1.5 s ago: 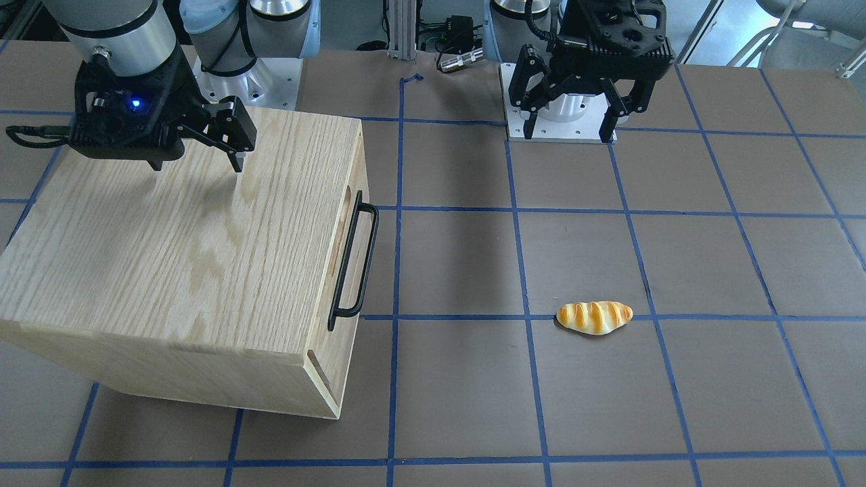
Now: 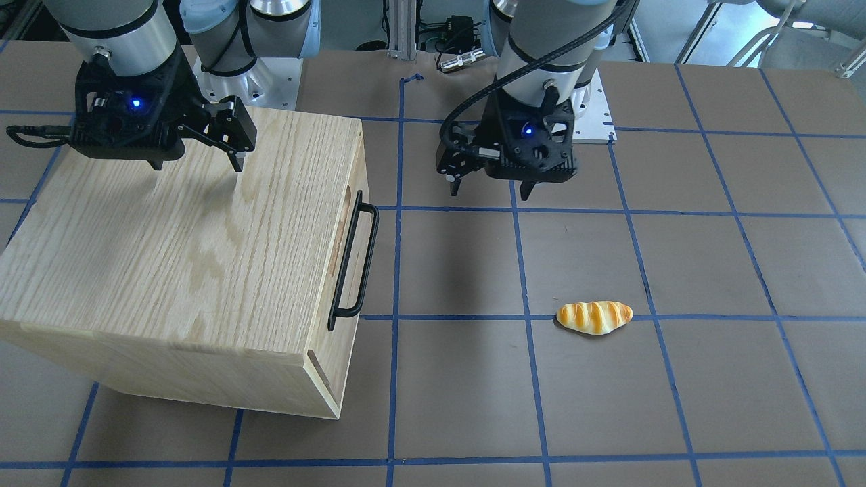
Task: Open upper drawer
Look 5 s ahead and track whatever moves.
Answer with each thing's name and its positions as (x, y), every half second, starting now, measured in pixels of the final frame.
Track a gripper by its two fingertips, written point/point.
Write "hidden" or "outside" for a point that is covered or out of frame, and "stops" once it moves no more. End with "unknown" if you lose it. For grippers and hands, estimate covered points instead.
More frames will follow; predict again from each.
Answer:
wooden drawer with black handle: (271, 260) (271, 260) (271, 260) (271, 260) (316, 263) (362, 267) (407, 271) stops
robot's left gripper: (523, 187)/(459, 185) (452, 216)/(390, 211) (431, 245)/(371, 235) (427, 250)/(370, 236) (456, 247)/(400, 236) (514, 244)/(457, 237) (565, 248)/(508, 244) (588, 214)/(526, 210) (620, 127)/(551, 125) (629, 105)/(560, 105) (631, 114)/(561, 114)

